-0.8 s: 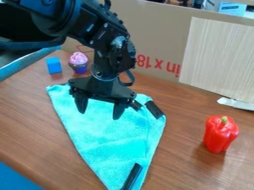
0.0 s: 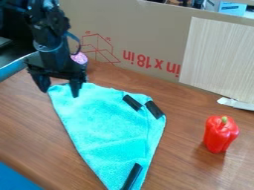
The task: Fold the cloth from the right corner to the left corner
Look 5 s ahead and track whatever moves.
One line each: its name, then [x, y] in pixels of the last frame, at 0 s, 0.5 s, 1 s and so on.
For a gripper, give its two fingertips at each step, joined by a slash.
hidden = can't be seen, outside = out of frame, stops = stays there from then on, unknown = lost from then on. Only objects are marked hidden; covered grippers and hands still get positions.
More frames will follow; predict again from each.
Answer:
turquoise cloth with black tape: [111, 127] [111, 127] [111, 127] [111, 127] [111, 127] [111, 127] [110, 127] [104, 123] [106, 125] [108, 126] [113, 135]
black robot gripper: [45, 92]/[75, 97] [41, 79]/[63, 89] [51, 69]/[62, 79] [53, 70]/[61, 81] [55, 77]/[62, 88] [58, 83]/[66, 93] [63, 86]/[69, 93] [65, 85]/[67, 87] [67, 94]/[70, 96] [70, 102]/[73, 105] [80, 126]/[83, 128]

